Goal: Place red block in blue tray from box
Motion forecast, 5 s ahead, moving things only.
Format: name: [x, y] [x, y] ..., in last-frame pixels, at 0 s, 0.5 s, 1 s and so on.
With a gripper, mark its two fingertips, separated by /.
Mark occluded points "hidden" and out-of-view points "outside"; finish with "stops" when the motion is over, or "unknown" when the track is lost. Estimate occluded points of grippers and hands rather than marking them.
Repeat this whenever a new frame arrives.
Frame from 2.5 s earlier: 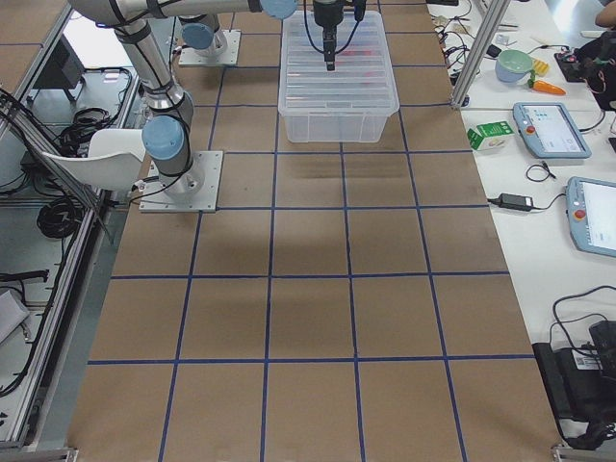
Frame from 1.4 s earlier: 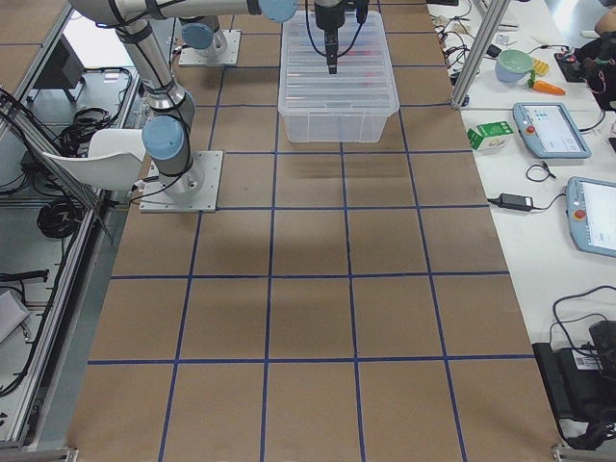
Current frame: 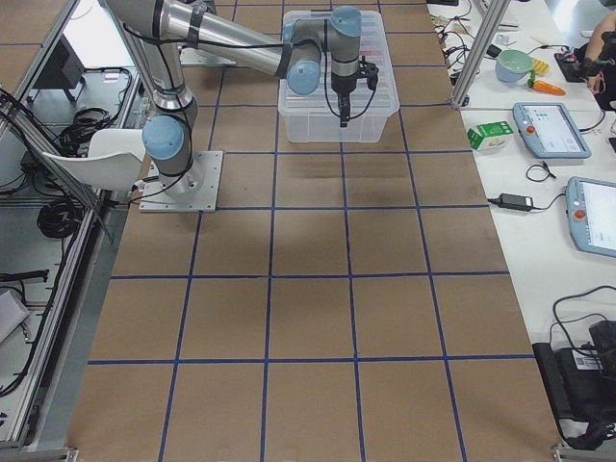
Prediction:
clear plastic box lid: [337, 61] [338, 66] [338, 70] [339, 76] [340, 86] [339, 97] [338, 107] stops
robot's left gripper: outside outside outside outside outside outside [323, 0]/[324, 12] [328, 13]/[330, 24] [328, 26]/[328, 35] [330, 37]/[330, 46] [331, 47]/[331, 56]
robot's right gripper: [341, 107]/[343, 126] [341, 110]/[344, 128] [343, 119]/[347, 139] [345, 131]/[349, 151] [345, 144]/[351, 165] [344, 157]/[350, 179] [342, 167]/[348, 190] [343, 168]/[348, 191] [342, 169]/[348, 192] [342, 169]/[348, 192] [346, 160]/[353, 183]

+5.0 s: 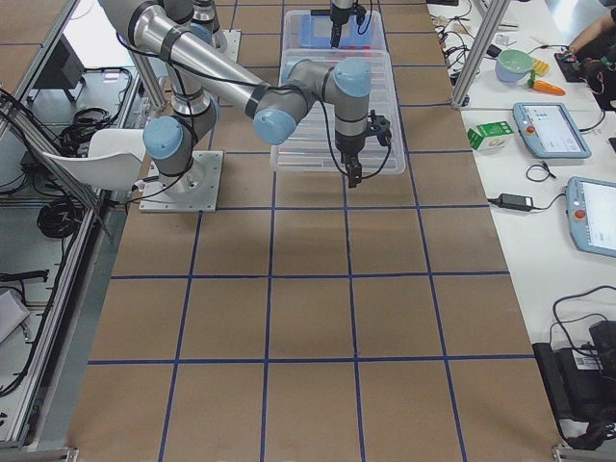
robot's left gripper: [331, 46]/[331, 55] [330, 52]/[330, 61] [330, 56]/[330, 65] [330, 59]/[330, 67] [334, 57]/[334, 61] [342, 30]/[342, 34] outside/[347, 0] outside [337, 10]/[338, 13] [335, 24]/[336, 28] [335, 29]/[335, 32]
robot's right gripper: [346, 162]/[352, 185] [339, 129]/[346, 153] [325, 106]/[330, 130] [329, 79]/[330, 102] [329, 61]/[327, 82] stops

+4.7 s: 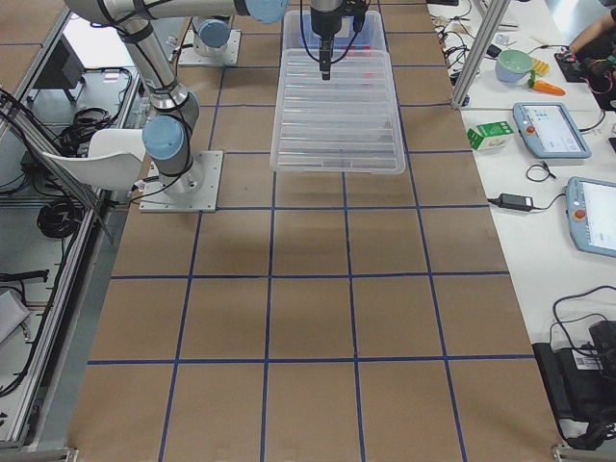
clear plastic box lid: [338, 112] [338, 112] [338, 112] [338, 112] [338, 112] [338, 112] [338, 112] [338, 112] [338, 108] [339, 101] [340, 93]
robot's left gripper: [335, 26]/[336, 30] [334, 29]/[335, 33] [333, 24]/[335, 32] [340, 10]/[343, 19] outside outside outside outside outside outside outside
robot's right gripper: [329, 59]/[326, 79] [329, 59]/[326, 79] [329, 59]/[326, 79] [330, 59]/[327, 79] [337, 78]/[337, 100] [331, 127]/[333, 152] [323, 167]/[325, 193] [319, 176]/[321, 201] [320, 177]/[320, 202] [324, 167]/[324, 192] [327, 155]/[327, 179]

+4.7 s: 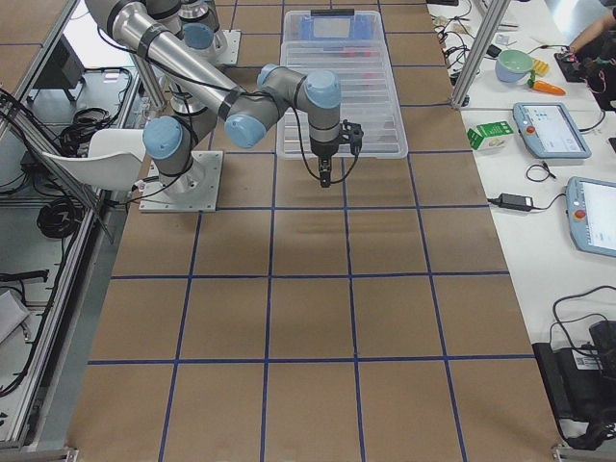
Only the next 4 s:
clear plastic box lid: [340, 98] [340, 89] [339, 80] [338, 71] [338, 66] [337, 62] stops
robot's right gripper: [325, 163]/[325, 187] [329, 150]/[328, 173] [330, 137]/[329, 160] [333, 126]/[331, 147] [333, 114]/[333, 135] [338, 109]/[338, 130] [335, 82]/[334, 103] [319, 53]/[317, 74] [318, 49]/[316, 68]

